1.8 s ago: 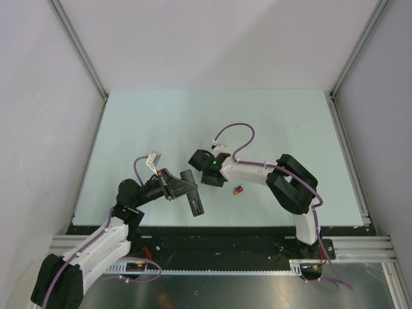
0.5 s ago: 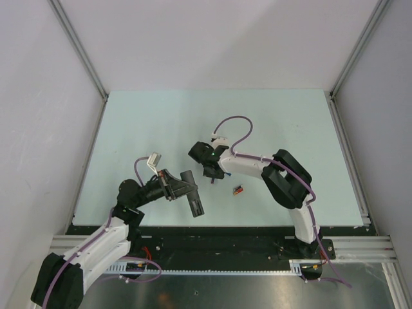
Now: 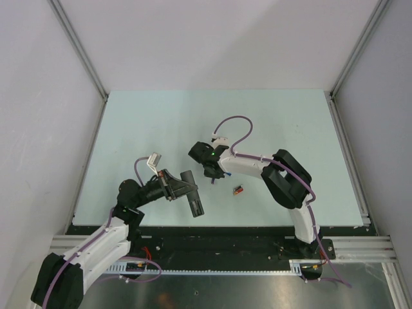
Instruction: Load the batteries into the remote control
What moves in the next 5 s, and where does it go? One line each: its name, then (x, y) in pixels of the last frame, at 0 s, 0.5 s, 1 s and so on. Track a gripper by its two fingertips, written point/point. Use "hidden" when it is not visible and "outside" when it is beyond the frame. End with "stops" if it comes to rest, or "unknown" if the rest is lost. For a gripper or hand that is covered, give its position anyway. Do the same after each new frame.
black remote control: (192, 193) (197, 184) (202, 174) (204, 170) (205, 170) (205, 170) (205, 170) (206, 172) stops
robot's left gripper: (197, 186)/(197, 186) (198, 180)/(198, 180) (206, 163)/(206, 163) (211, 164)/(211, 164) (211, 163)/(211, 163) (211, 162)/(211, 162) (211, 162)/(211, 161) (212, 163)/(212, 163) stops
robot's right gripper: (215, 175)/(215, 175) (227, 167)/(227, 167) (224, 166)/(224, 166) (208, 168)/(208, 168) (205, 173)/(205, 173) (207, 171)/(207, 171) (208, 173)/(208, 173) (208, 175)/(208, 175) (209, 177)/(209, 177) stops

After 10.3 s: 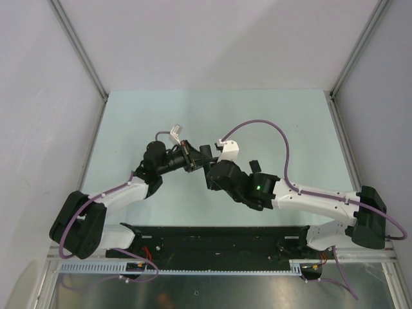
black remote control: (209, 167) (209, 164) (209, 162) (209, 159) (209, 158) (209, 157) (210, 158) (212, 160) (213, 162) stops
robot's left gripper: (214, 159)/(215, 159) (215, 156)/(215, 155) (215, 153)/(215, 153) (215, 151)/(215, 150) (214, 149)/(214, 148) (215, 148)/(215, 148) (215, 148)/(215, 148) (216, 151)/(216, 151) (219, 153)/(218, 153) stops
robot's right gripper: (209, 175)/(209, 175) (208, 172)/(211, 172) (207, 171)/(212, 170) (206, 171)/(214, 170) (207, 169)/(216, 168) (207, 163)/(217, 161) (219, 155)/(232, 154) (221, 165)/(235, 166) (216, 167)/(223, 168) (212, 172)/(218, 173) (212, 174)/(215, 174)

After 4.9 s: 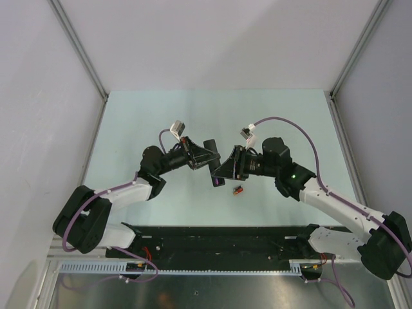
black remote control: (214, 163) (214, 163) (214, 164) (213, 165) (203, 173) (197, 180) (196, 181) stops
blue and purple battery: (216, 178) (216, 179) (216, 179) (215, 180) (205, 188) (200, 194) (199, 196) stops
robot's left gripper: (220, 155)/(220, 155) (220, 155)/(220, 155) (220, 155)/(220, 155) (219, 156)/(219, 155) (207, 165)/(207, 164) (201, 172)/(201, 172) stops
robot's right gripper: (212, 174)/(216, 174) (212, 175)/(214, 175) (208, 175)/(216, 176) (230, 161)/(241, 161) (234, 182)/(246, 181) (239, 190)/(245, 190) (236, 190)/(244, 191) (237, 191)/(244, 192) (236, 189)/(243, 191) (237, 189)/(243, 190) (238, 189)/(246, 190)

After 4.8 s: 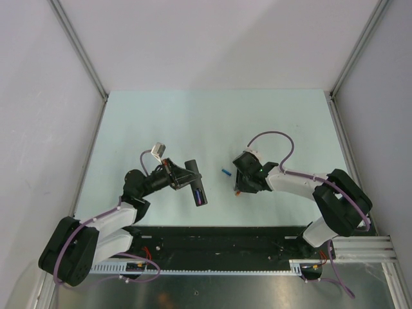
robot's right gripper: (237, 189)/(244, 190) (239, 190)/(249, 191) (233, 180)/(247, 178) (232, 187)/(247, 182) (231, 186)/(245, 179) (231, 189)/(243, 183) (232, 189)/(242, 184) (235, 187)/(243, 183) (237, 170)/(246, 173) (245, 172)/(251, 179) (244, 171)/(250, 178)

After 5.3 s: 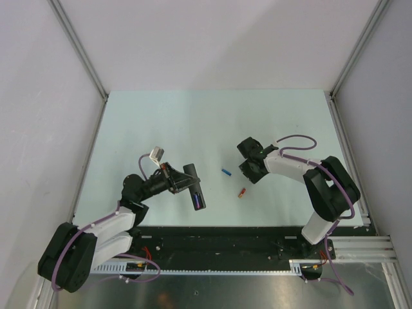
black remote control: (195, 187) (195, 187) (194, 187) (194, 188) (194, 188) (194, 188) (194, 188) (194, 188) (195, 186) (205, 181) (207, 178)
blue and purple battery: (197, 201) (197, 201) (196, 201) (196, 203) (196, 203) (196, 203) (196, 203) (196, 202) (198, 200) (208, 195) (211, 191)
black battery: hidden (246, 176) (246, 176) (246, 176) (246, 176) (246, 176) hidden hidden hidden (222, 185) hidden
robot's left gripper: (199, 178)/(199, 178) (199, 178)/(199, 178) (199, 178)/(199, 178) (198, 179)/(198, 179) (198, 179)/(198, 179) (199, 179)/(199, 179) (199, 180)/(199, 179) (199, 180)/(199, 179) (199, 179)/(199, 178) (210, 173)/(210, 172) (212, 169)/(212, 169)
robot's right gripper: (245, 171)/(250, 178) (243, 171)/(252, 180) (239, 161)/(252, 167) (239, 173)/(247, 169) (243, 176)/(250, 173) (243, 178)/(249, 175) (245, 179)/(250, 177) (247, 178)/(249, 178) (248, 174)/(248, 174) (227, 189)/(227, 189) (217, 195)/(217, 195)

